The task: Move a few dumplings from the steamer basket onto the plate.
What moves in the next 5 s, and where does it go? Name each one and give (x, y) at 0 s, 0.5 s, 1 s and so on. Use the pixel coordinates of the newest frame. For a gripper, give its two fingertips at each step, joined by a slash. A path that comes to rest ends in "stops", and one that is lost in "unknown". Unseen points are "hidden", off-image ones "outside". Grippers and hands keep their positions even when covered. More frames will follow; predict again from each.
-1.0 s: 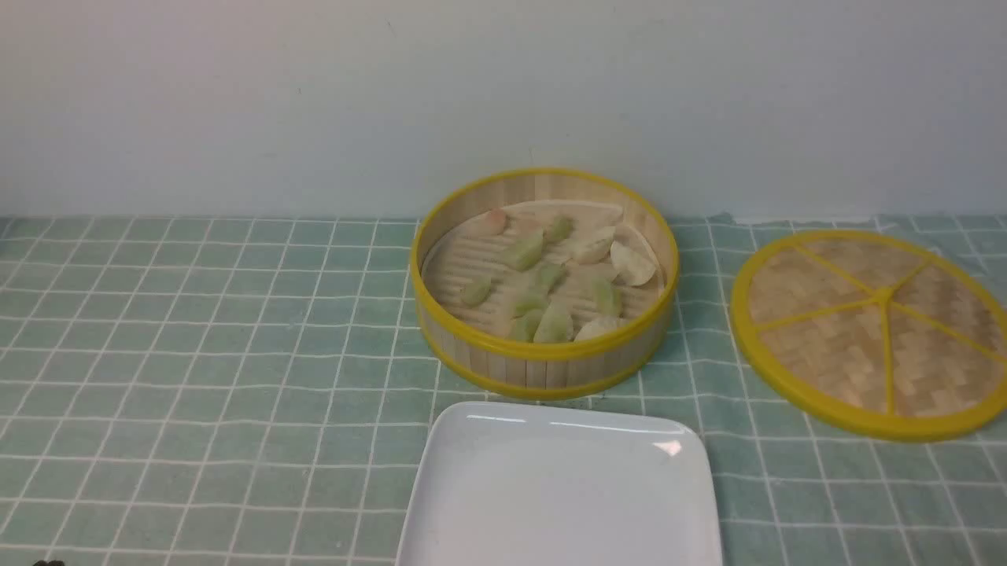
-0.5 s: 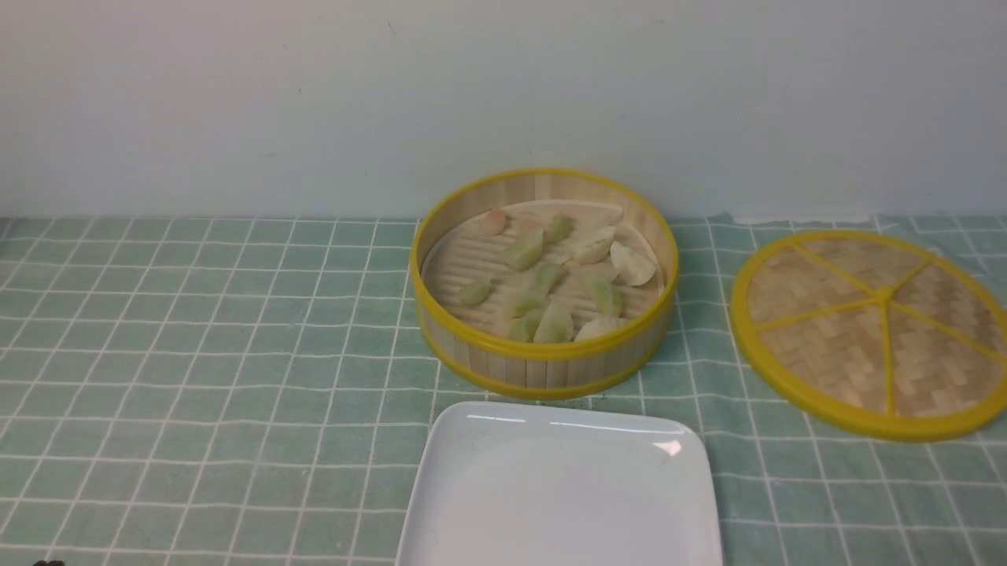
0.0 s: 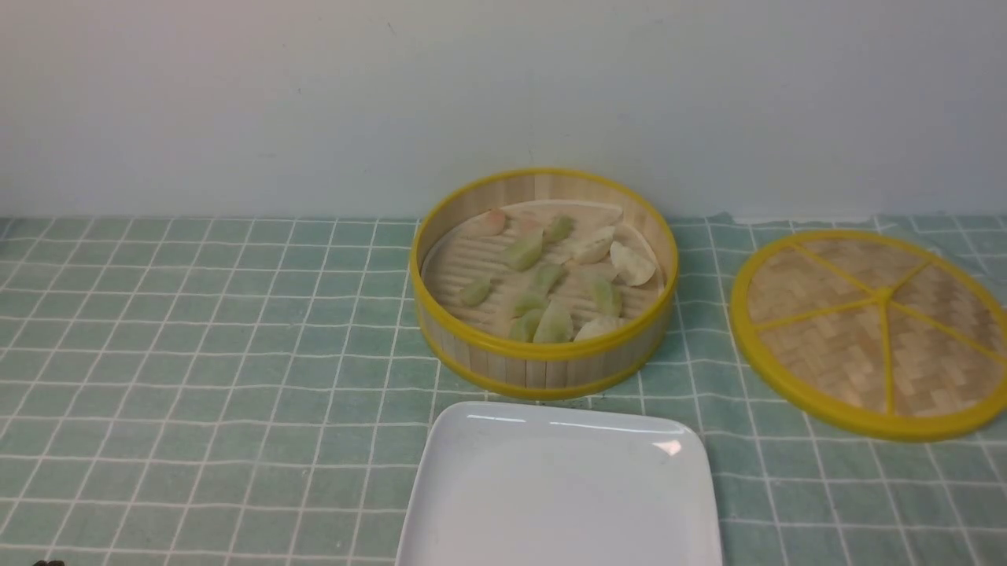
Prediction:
green dumpling: (606, 294) (606, 294) (606, 294) (606, 294) (606, 294) (606, 294) hidden hidden (532, 495) (518, 500) (518, 500)
robot's right gripper: outside outside outside (699, 203)/(700, 203) (599, 261)/(613, 255) (588, 302)/(633, 281) (617, 274)/(635, 267) (598, 288)/(618, 282) (560, 489)/(583, 475) (575, 400)/(593, 389) (985, 209)/(985, 209)

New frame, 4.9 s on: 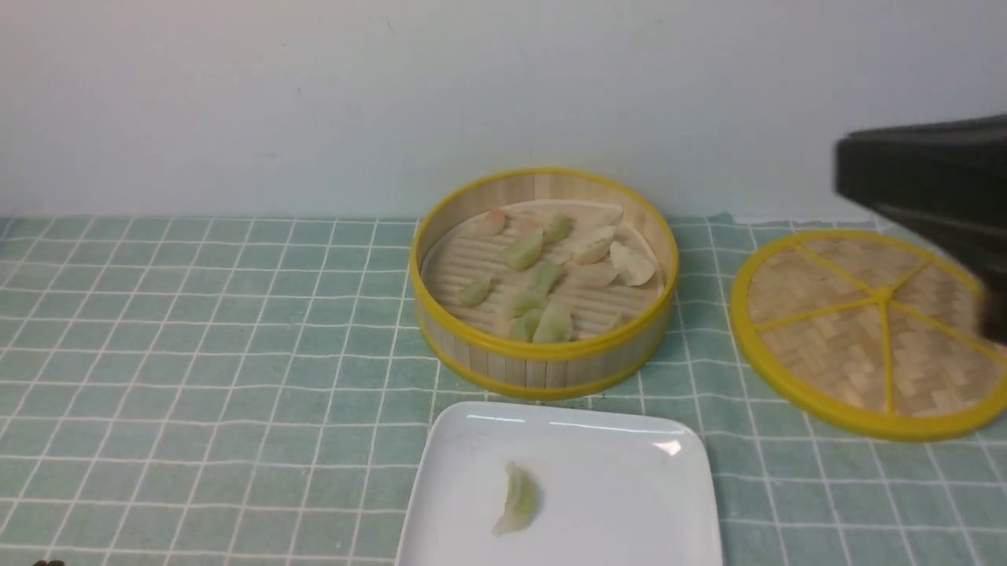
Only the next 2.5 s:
robot's right gripper: (868, 165)/(869, 165) outside outside outside outside outside

